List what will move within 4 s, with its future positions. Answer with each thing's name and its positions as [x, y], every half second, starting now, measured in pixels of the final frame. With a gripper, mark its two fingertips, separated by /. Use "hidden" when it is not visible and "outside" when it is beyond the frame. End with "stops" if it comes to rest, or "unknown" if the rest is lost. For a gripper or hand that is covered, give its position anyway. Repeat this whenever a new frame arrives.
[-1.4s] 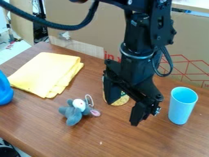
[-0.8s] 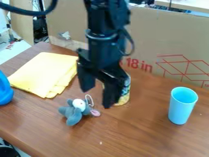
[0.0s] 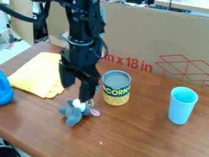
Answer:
grey plush mouse toy: [78, 111] [78, 111] [78, 111] [79, 111] [88, 106] [121, 128] hidden hidden [142, 156]
black robot gripper: [66, 87]/[83, 102] [69, 97]/[84, 109] [71, 104]/[84, 114] [73, 106]/[83, 115] [82, 102]/[93, 109] [120, 127]/[134, 137] [146, 156]/[163, 156] [138, 152]/[160, 156] [133, 134]/[157, 148]

